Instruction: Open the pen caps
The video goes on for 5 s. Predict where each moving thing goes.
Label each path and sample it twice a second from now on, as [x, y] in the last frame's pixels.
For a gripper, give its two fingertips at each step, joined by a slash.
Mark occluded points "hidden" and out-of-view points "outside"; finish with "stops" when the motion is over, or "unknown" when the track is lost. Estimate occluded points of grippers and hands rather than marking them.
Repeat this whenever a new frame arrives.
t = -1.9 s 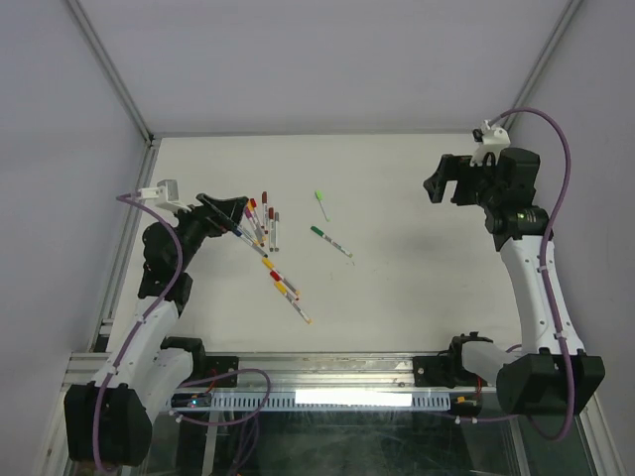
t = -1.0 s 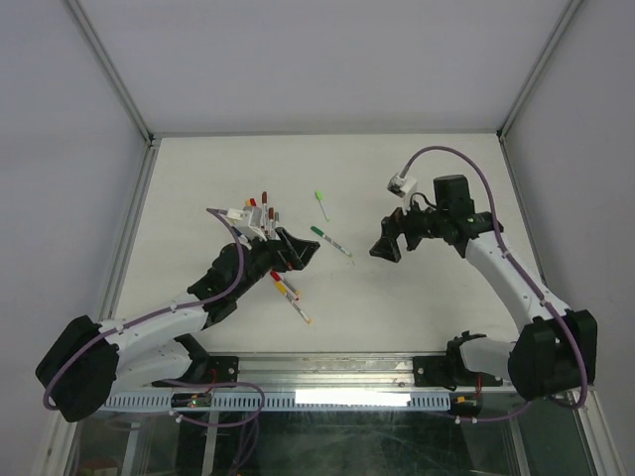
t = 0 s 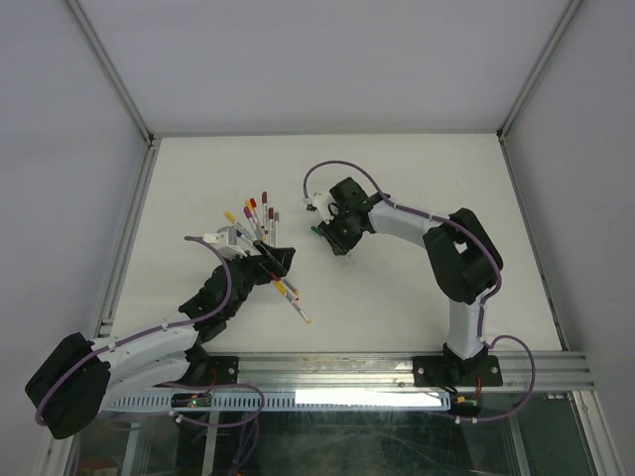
white barrel of dark green pen: [334, 243] [338, 248] [338, 247] [336, 247] [334, 248] [332, 250] [333, 253] [331, 250] [379, 231] [425, 220] [428, 222]
dark green pen cap: [316, 230] [321, 235] [321, 234] [319, 234] hidden hidden [321, 237] [282, 183] [283, 185] [299, 210] hidden
robot's left gripper: [268, 255]/[293, 248] [276, 257]/[297, 250] [293, 249]/[306, 239] [305, 243]/[315, 228] [314, 237]/[318, 231] [318, 232]/[318, 231] [324, 232]/[324, 231] [282, 172]/[282, 171] [276, 174]/[276, 174] [298, 203]/[300, 203] [320, 214]/[322, 213]
robot's right gripper: [336, 252]/[341, 247] [340, 249]/[341, 248] [346, 250]/[347, 249] [341, 253]/[342, 252] [339, 252]/[339, 251] [336, 256]/[338, 254] [331, 260]/[333, 258] [326, 250]/[326, 249] [372, 229]/[373, 228] [423, 222]/[426, 222] [423, 223]/[432, 221]

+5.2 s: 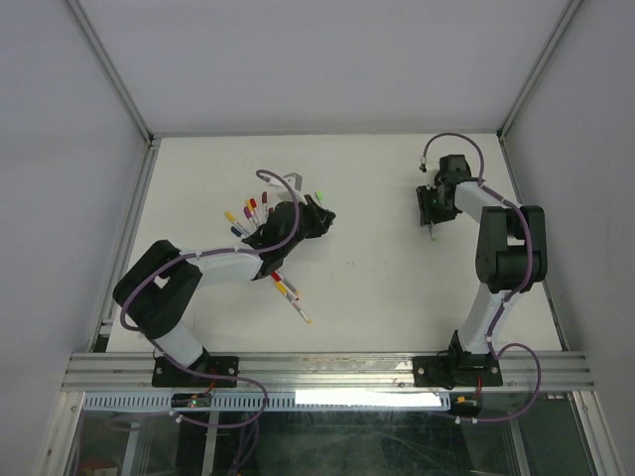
white barrel of dark green pen: [430, 222] [432, 221] [432, 221] [432, 221] [432, 221] [431, 222] [423, 223] [411, 226] [405, 227] [403, 228] [400, 229]
dark green pen cap: hidden hidden hidden hidden hidden [380, 194] [388, 191] [387, 188] stops
robot's left gripper: [331, 215]/[333, 214] [353, 207]/[356, 207] [354, 202]/[356, 202] [345, 201]/[347, 201] [361, 194]/[363, 193] [383, 191]/[385, 190] [388, 189]/[389, 188] [385, 189]/[388, 187] [380, 188]/[385, 185] [378, 188]/[384, 184] [345, 189]/[367, 187]
robot's right gripper: [423, 223]/[434, 221] [418, 214]/[434, 211] [420, 215]/[436, 213] [419, 215]/[435, 213] [422, 221]/[435, 219] [429, 224]/[435, 223] [422, 226]/[424, 225] [405, 230]/[407, 230] [405, 230]/[406, 230] [404, 230]/[407, 230] [401, 226]/[413, 225]

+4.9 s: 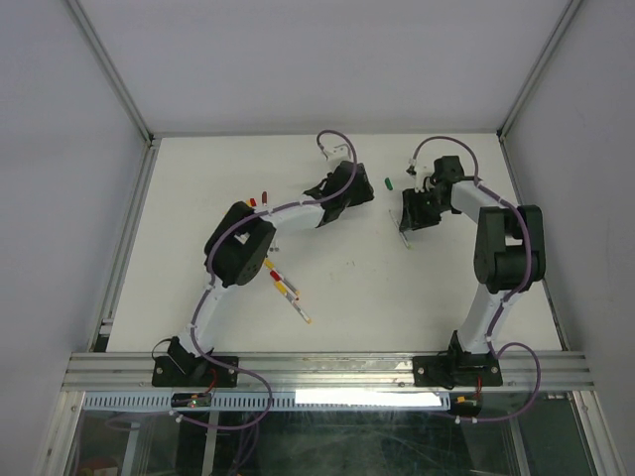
thin white barrel of lime green pen: hidden hidden [323, 208] [323, 208] hidden hidden [319, 233] [330, 238] [338, 242] [339, 242] [340, 236]
lime green pen cap: hidden hidden hidden hidden hidden hidden [322, 217] [331, 222] [338, 226] [338, 225] [336, 219]
robot's left gripper: [357, 194]/[372, 190] [315, 194]/[342, 197] [307, 198]/[328, 196] [315, 203]/[327, 203] [318, 206]/[322, 206] [315, 215]/[317, 215] [318, 234]/[320, 233] [331, 234]/[332, 234] [338, 237]/[340, 236] [338, 240]/[339, 239] [309, 236]/[329, 236]
robot's right gripper: [401, 229]/[411, 228] [399, 222]/[410, 219] [398, 219]/[409, 215] [398, 219]/[409, 215] [397, 219]/[407, 215] [389, 217]/[398, 213] [359, 243]/[365, 241] [340, 251]/[346, 252] [334, 254]/[339, 256] [334, 256]/[334, 256] [334, 249]/[335, 249]

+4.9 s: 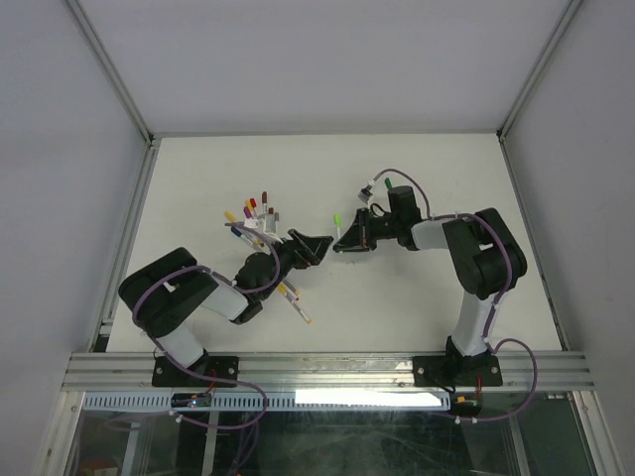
thin white barrel of lime green pen: [339, 236] [340, 234] [341, 234] [341, 234] [341, 235] [343, 240] [346, 249] [340, 235] [333, 221] [351, 230] [370, 239]
lime green pen cap: [336, 219] [334, 219] [334, 219] [334, 219] [334, 220] hidden [339, 231] [332, 218] [324, 205] hidden hidden
robot's left gripper: [314, 240]/[332, 237] [294, 223]/[309, 228] [314, 233]/[324, 234] [324, 217]/[334, 213] [335, 217]/[338, 216] [337, 220]/[338, 219] [339, 220]/[341, 220] [328, 198]/[329, 198] [320, 194]/[322, 193] [246, 126]/[247, 125] [280, 159]/[282, 158]
robot's right gripper: [334, 249]/[334, 249] [339, 250]/[339, 250] [342, 248]/[342, 248] [340, 251]/[340, 251] [340, 252]/[340, 252] [338, 250]/[340, 248] [336, 245]/[336, 245] [328, 226]/[328, 226] [323, 221]/[323, 221] [328, 257]/[328, 257] [370, 236]/[370, 235]

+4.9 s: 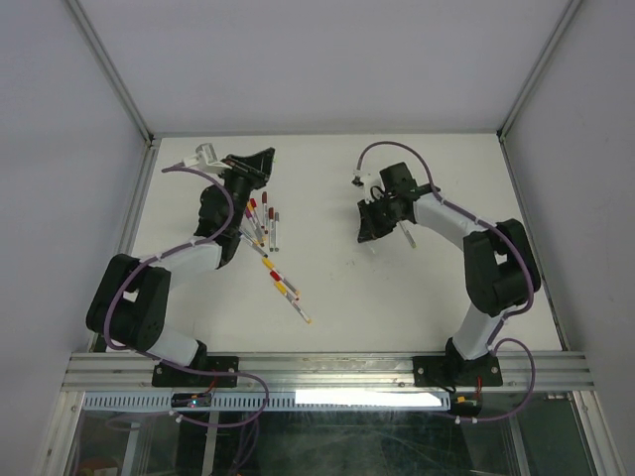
thin white barrel of lime green pen: [368, 239] [384, 238] [400, 237] stops
robot's left gripper: [271, 150]/[273, 149] [318, 194]/[320, 193] [350, 193]/[353, 192] [366, 191]/[368, 190] [373, 191]/[376, 189] [373, 191]/[379, 188] [369, 191]/[380, 186] [337, 184]/[361, 182] [286, 224]/[311, 228] [280, 263]/[301, 259] [289, 291]/[318, 280]
robot's right gripper: [361, 239]/[361, 239] [394, 237]/[394, 237] [398, 237]/[400, 236] [396, 238]/[399, 237] [396, 237]/[399, 236] [398, 233]/[401, 232] [397, 229]/[401, 228] [388, 217]/[393, 214] [368, 222]/[376, 210] [362, 249]/[367, 232] [359, 253]/[365, 237]

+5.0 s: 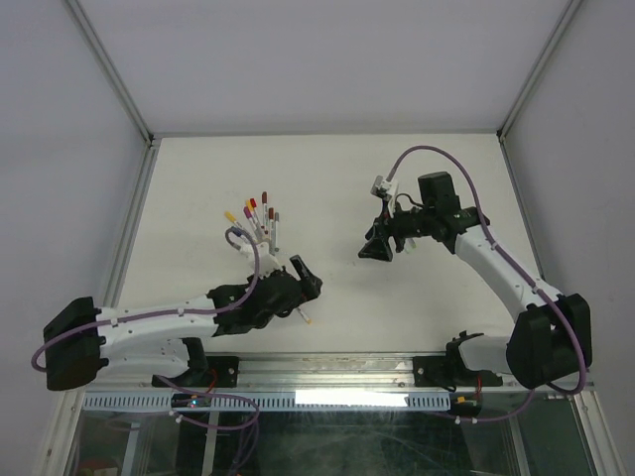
white pen with yellow cap: [293, 302] hidden hidden hidden hidden hidden [321, 262] [332, 260] [341, 258] [342, 254] [347, 254]
robot's left gripper: [290, 293]/[320, 281] [282, 311]/[308, 296] [288, 311]/[300, 304] [289, 311]/[297, 307] [291, 310]/[294, 309] [298, 300]/[301, 299] [314, 275]/[317, 274] [335, 263]/[337, 263] [341, 264]/[343, 264] [324, 264]/[345, 269] [310, 240]/[328, 250]
robot's right gripper: [359, 253]/[365, 237] [361, 252]/[368, 236] [361, 252]/[369, 236] [361, 252]/[369, 236] [360, 253]/[367, 237] [342, 269]/[347, 260] [332, 260]/[337, 259] [332, 255]/[335, 255] [333, 256]/[333, 256] [333, 252]/[333, 252] [341, 256]/[341, 255]

